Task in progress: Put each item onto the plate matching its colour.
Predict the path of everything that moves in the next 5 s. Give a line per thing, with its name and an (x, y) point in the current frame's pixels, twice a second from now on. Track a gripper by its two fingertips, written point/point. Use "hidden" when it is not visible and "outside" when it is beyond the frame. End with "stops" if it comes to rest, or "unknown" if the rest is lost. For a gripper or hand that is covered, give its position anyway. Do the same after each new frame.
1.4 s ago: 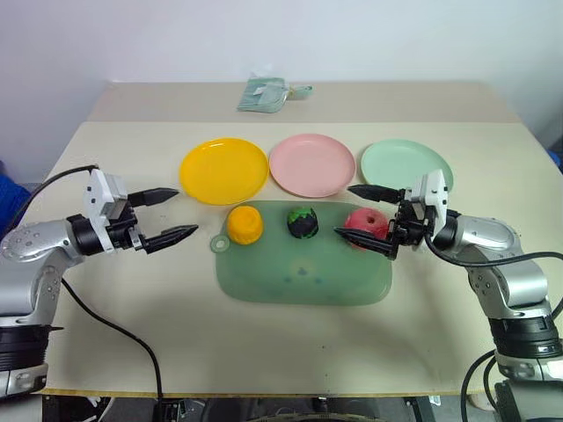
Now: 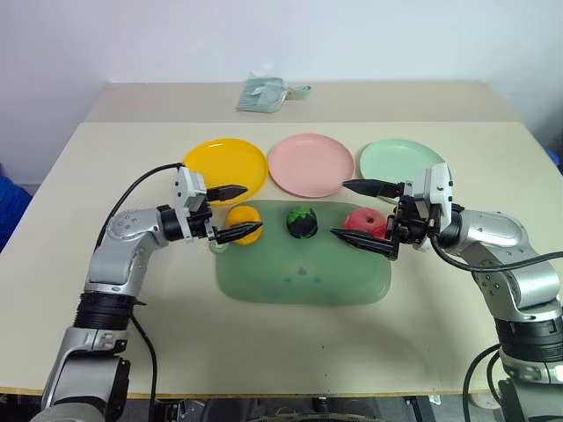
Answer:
yellow toy fruit: (245, 225) (245, 225) (235, 184) (209, 155) (215, 160) stops
pinkish red apple: (365, 229) (365, 229) (365, 229) (365, 229) (365, 229) (365, 229) (365, 229) (371, 229) (377, 230) stops
left gripper: (247, 189)/(263, 223) (251, 203)/(264, 236) (230, 167)/(256, 193) (204, 146)/(230, 157) (199, 143)/(226, 164) (214, 186)/(228, 221) (222, 200)/(233, 237) (223, 206)/(233, 245) (223, 212)/(233, 252) (224, 210)/(235, 250) (228, 201)/(240, 240)
right gripper: (342, 184)/(330, 230) (339, 187)/(327, 233) (342, 166)/(324, 210) (331, 157)/(311, 198) (330, 162)/(310, 202) (337, 186)/(323, 224) (358, 200)/(345, 236) (334, 200)/(322, 235) (311, 200)/(300, 235) (299, 205)/(289, 234) (309, 174)/(297, 199)

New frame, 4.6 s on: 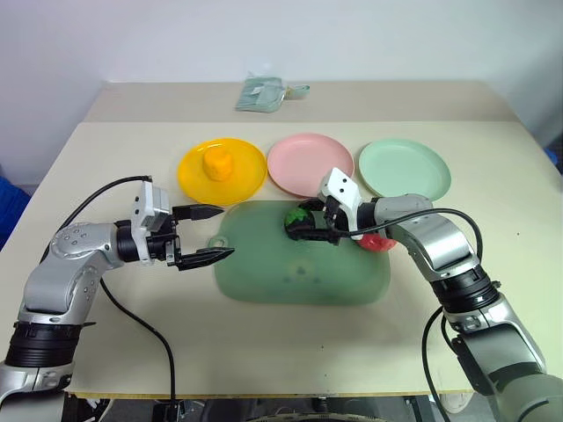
dark mangosteen with green top: (299, 224) (299, 224) (299, 224) (297, 224) (317, 156) (401, 149) (420, 160) (431, 164) stops
pinkish red apple: (376, 230) (376, 230) (376, 230) (376, 230) (376, 230) (376, 230) (376, 230) (376, 230) (376, 230) (365, 191) (336, 143)
left gripper: (224, 209)/(235, 250) (229, 199)/(241, 237) (226, 204)/(238, 242) (226, 203)/(238, 241) (229, 199)/(242, 236) (231, 178)/(250, 212) (231, 177)/(248, 212) (231, 193)/(243, 229) (233, 194)/(244, 231) (227, 183)/(242, 218) (213, 170)/(236, 200)
right gripper: (297, 206)/(288, 233) (312, 166)/(299, 190) (297, 207)/(288, 234) (297, 208)/(289, 235) (315, 145)/(304, 156) (401, 137)/(390, 154) (398, 113)/(364, 129) (390, 193)/(374, 222) (379, 207)/(365, 238) (368, 170)/(352, 197) (346, 116)/(322, 139)

